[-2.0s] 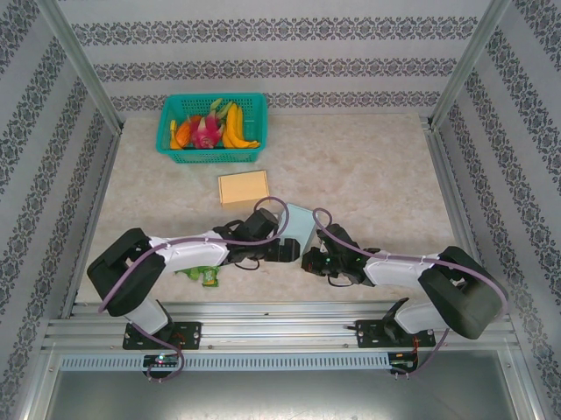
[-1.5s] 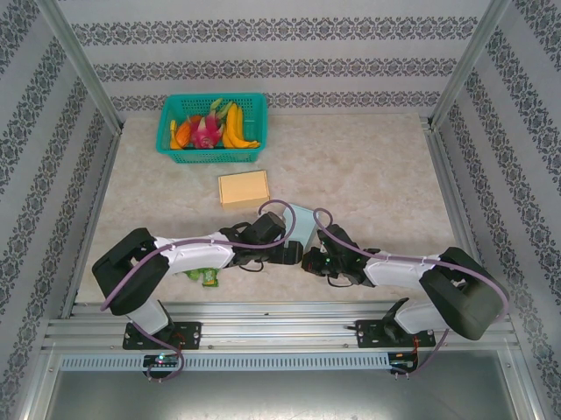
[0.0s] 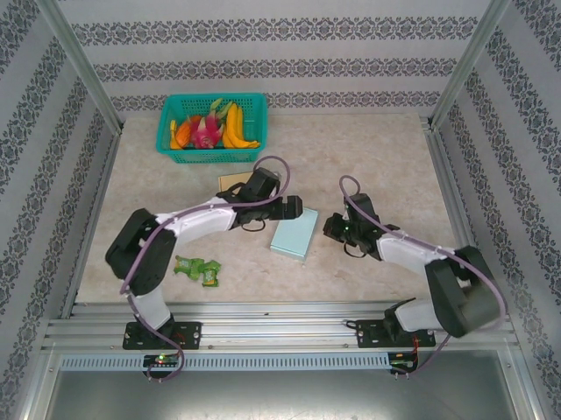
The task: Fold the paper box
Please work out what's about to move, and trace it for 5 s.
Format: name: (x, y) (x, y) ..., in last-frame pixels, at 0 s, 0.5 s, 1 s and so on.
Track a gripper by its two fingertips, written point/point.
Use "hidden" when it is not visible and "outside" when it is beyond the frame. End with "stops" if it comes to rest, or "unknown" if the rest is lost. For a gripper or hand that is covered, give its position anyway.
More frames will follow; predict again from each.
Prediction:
light blue paper box: (295, 233) (294, 233) (294, 233) (294, 234) (296, 234) (298, 234) (299, 233) (300, 232) (303, 232) (309, 229) (315, 214)
robot's left gripper: (270, 210)/(297, 209) (286, 211)/(311, 210) (290, 213)/(316, 214) (293, 207)/(320, 207) (275, 207)/(302, 204) (250, 246)/(276, 237) (271, 248)/(297, 238) (274, 244)/(300, 234) (278, 242)/(304, 232) (280, 235)/(307, 228) (289, 210)/(317, 207)
robot's right gripper: (327, 227)/(327, 227) (321, 222)/(321, 222) (320, 222)/(320, 222) (320, 228)/(320, 228) (330, 222)/(339, 225) (325, 209)/(343, 211) (314, 207)/(332, 207) (309, 215)/(326, 215) (309, 218)/(325, 219) (316, 226)/(330, 228) (326, 214)/(340, 217)

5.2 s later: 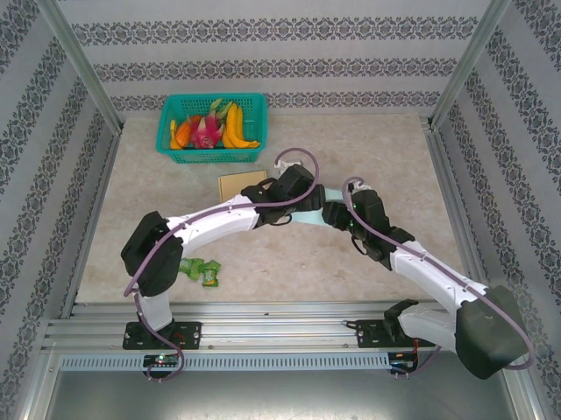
light blue paper box: (317, 207) (313, 186) stops
robot's left gripper: (290, 197)/(319, 195) (285, 179)/(312, 175) (288, 180)/(313, 175) (286, 182)/(310, 177) (274, 187)/(300, 181) (235, 200)/(264, 195) (180, 233)/(207, 224) (167, 249)/(194, 238) (165, 251)/(190, 239) (164, 252)/(190, 241) (178, 245)/(203, 238)
robot's right gripper: (326, 207)/(341, 209) (321, 186)/(336, 189) (323, 185)/(337, 188) (321, 184)/(335, 188) (325, 173)/(340, 177) (321, 193)/(338, 193) (326, 211)/(346, 210) (337, 210)/(368, 211) (412, 196)/(443, 210) (375, 191)/(403, 196) (361, 187)/(390, 186)

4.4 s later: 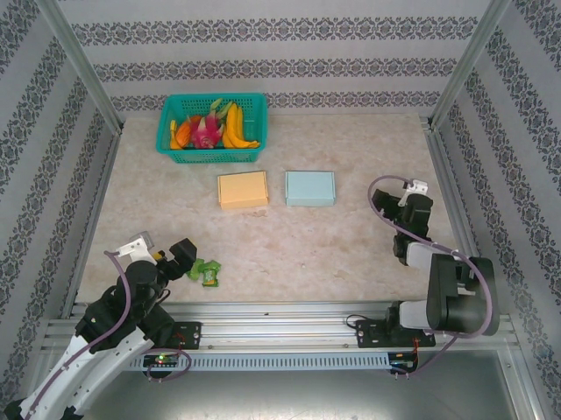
robot's left gripper: (164, 252)/(190, 241) (171, 249)/(196, 239) (164, 214)/(197, 208) (135, 205)/(168, 195) (157, 205)/(187, 201) (160, 197)/(190, 194) stops
robot's right gripper: (383, 191)/(411, 200) (360, 190)/(389, 189) stops

